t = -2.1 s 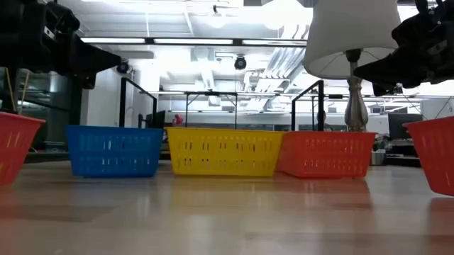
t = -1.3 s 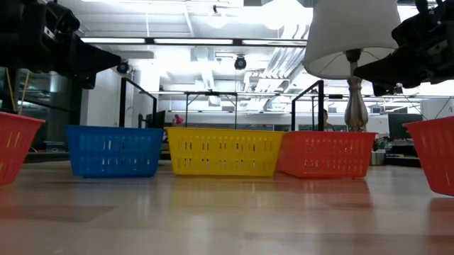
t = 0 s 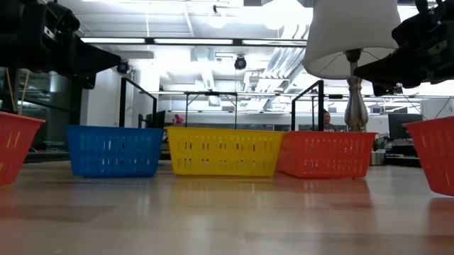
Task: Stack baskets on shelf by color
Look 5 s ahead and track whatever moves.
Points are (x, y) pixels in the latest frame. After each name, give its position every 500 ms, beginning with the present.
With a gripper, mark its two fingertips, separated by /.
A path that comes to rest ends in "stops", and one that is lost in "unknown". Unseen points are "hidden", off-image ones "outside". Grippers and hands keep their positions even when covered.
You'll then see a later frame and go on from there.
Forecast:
robot's left gripper: (121, 61)/(121, 61) (121, 61)/(121, 61) (121, 61)/(121, 61) (121, 61)/(121, 61) (121, 61)/(121, 61) (121, 61)/(121, 61) (121, 61)/(121, 61) (121, 61)/(121, 61) (121, 61)/(121, 61) (120, 32)/(120, 32) (131, 80)/(127, 75)

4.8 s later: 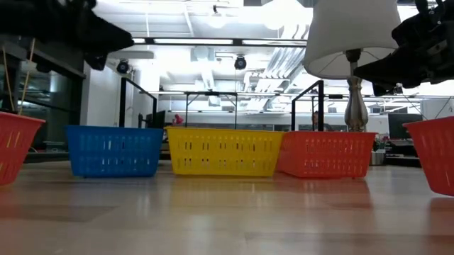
blue plastic basket: (115, 151) (115, 151) (115, 151) (111, 150) (148, 106) (154, 113) (161, 120) (165, 124) (170, 127) (173, 129) (173, 129)
yellow plastic basket: (225, 152) (225, 152) (225, 152) (221, 152) (248, 152) stops
red plastic basket: (326, 154) (326, 154) (326, 154) (324, 154) (346, 154) stops
robot's left gripper: (135, 47)/(133, 42) (117, 122)/(113, 121) (115, 139)/(114, 143) (114, 152)/(113, 156) (161, 88)/(161, 88) (173, 87)/(173, 87) (178, 114)/(178, 114) (185, 117)/(184, 118) (184, 116)/(183, 119) (197, 64)/(197, 61) outside

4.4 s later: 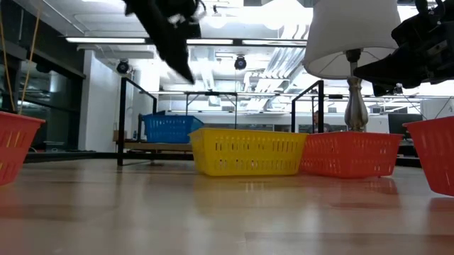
red plastic basket: (13, 148) (13, 148) (13, 148) (13, 148) (13, 148) (13, 148) (13, 148) (13, 148) (13, 148) (13, 148) (33, 149)
robot's left gripper: (194, 80)/(194, 80) outside outside outside outside outside (28, 25)/outside outside outside outside outside
robot's right gripper: (354, 74)/(354, 74) (354, 74)/(354, 74) (354, 65)/(354, 65) outside outside outside outside outside outside stops

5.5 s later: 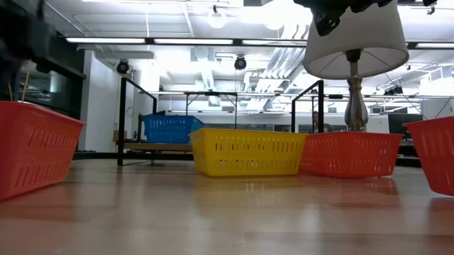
blue plastic basket: hidden hidden hidden hidden hidden hidden hidden (39, 11) (142, 47) (174, 86) (176, 106)
robot's left gripper: outside (61, 131)/(55, 133) (53, 94)/(51, 94) outside outside outside outside outside (169, 33)/(169, 33) (184, 74)/(184, 74) (184, 82)/(183, 82)
robot's right gripper: outside outside outside (297, 5)/(297, 5) (297, 5)/(297, 5) (297, 5)/(297, 5) (297, 4)/(297, 4) (294, 7)/(294, 7) (294, 7)/(293, 7) (294, 9)/(294, 9) (295, 12)/(295, 12)

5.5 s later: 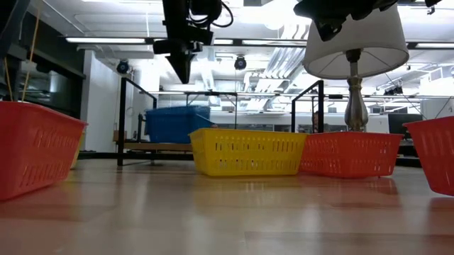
blue plastic basket: (176, 129) (177, 129) (177, 129) (162, 121) (158, 128) stops
blue plastic basket: (178, 123) (178, 125) (178, 125) (164, 118) (159, 123) stops
robot's left gripper: (185, 82)/(184, 83) (190, 81)/(189, 81) (222, 97)/(222, 97) (217, 136)/(217, 136) (218, 111)/(218, 111) (183, 2)/(183, 2) (105, 68)/(105, 68) (100, 117)/(100, 117) (103, 105)/(103, 105) (100, 101)/(100, 101) (93, 112)/(93, 112)

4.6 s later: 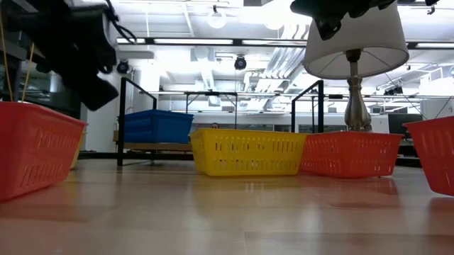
blue plastic basket: (157, 129) (158, 129) (158, 129) (169, 130) (171, 130) (171, 130) (171, 130) (171, 130) (171, 130) (177, 130) (186, 131)
blue plastic basket: (158, 125) (159, 125) (159, 125) (169, 126) (171, 126) (171, 126) (171, 126) (171, 126) (171, 126) (177, 126) (186, 127)
robot's left gripper: (100, 103)/(100, 103) (92, 114)/(92, 114) (99, 110)/(99, 110) (111, 110)/(111, 110) (93, 116)/(93, 116) (85, 115)/(85, 115) (106, 54)/(106, 54) (180, 65)/(180, 65) (186, 116)/(186, 116) (202, 118)/(202, 118) (192, 98)/(192, 98)

